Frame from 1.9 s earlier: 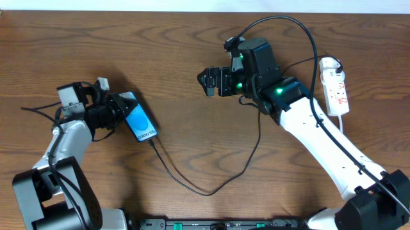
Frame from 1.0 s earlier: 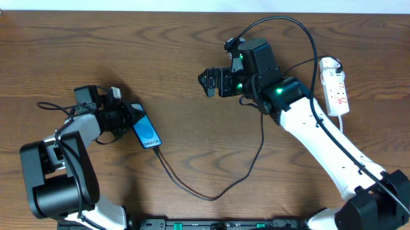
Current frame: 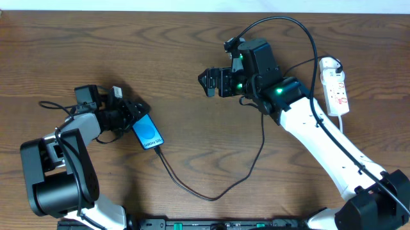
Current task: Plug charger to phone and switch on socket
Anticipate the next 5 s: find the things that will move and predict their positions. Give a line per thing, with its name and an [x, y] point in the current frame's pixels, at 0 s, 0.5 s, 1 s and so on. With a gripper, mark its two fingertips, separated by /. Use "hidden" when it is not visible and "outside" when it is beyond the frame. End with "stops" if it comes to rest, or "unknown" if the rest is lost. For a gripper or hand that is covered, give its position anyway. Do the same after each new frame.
robot's left gripper: [141, 116]/[147, 110] [139, 117]/[148, 108] [136, 120]/[147, 108] [131, 123]/[145, 110] [129, 124]/[145, 109] [129, 124]/[145, 108] [127, 125]/[144, 110] [124, 130]/[142, 113] [111, 128]/[133, 112] [122, 106]/[150, 100] [122, 104]/[151, 99]

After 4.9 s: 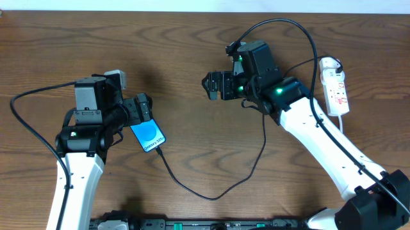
robot's right gripper: [202, 82]/[231, 79] [205, 85]/[233, 82] [251, 73]/[278, 75] [316, 61]/[343, 69] [349, 55]/[376, 67] [342, 66]/[367, 77] [334, 70]/[356, 79] [326, 70]/[349, 76] [324, 73]/[346, 79] stops

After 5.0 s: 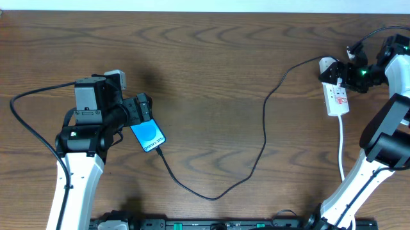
robot's right gripper: [323, 71]/[343, 78] [323, 70]/[343, 78] [322, 70]/[342, 78] [323, 70]/[343, 78] [337, 63]/[364, 71] [355, 63]/[388, 76] [355, 67]/[388, 82] stops

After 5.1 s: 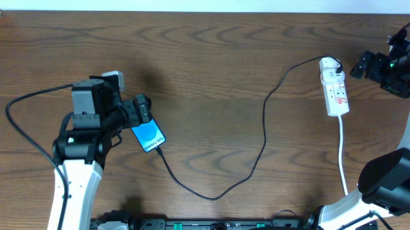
robot's left gripper: [120, 104]/[149, 100] [113, 105]/[144, 103] [112, 112]/[143, 112] [109, 119]/[140, 120] [104, 121]/[136, 121] [103, 129]/[134, 126] stops

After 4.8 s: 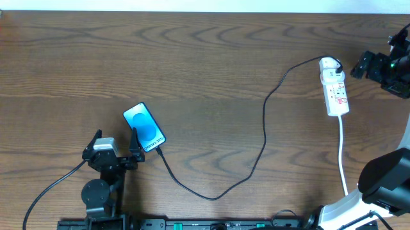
robot's right gripper: [356, 67]/[388, 82] [356, 67]/[388, 82] [356, 67]/[388, 82] [355, 63]/[387, 78] [321, 56]/[352, 64] [306, 67]/[337, 71] [307, 86]/[341, 87] [303, 110]/[339, 108] [300, 121]/[336, 119] [300, 127]/[336, 127] [300, 129]/[336, 129]

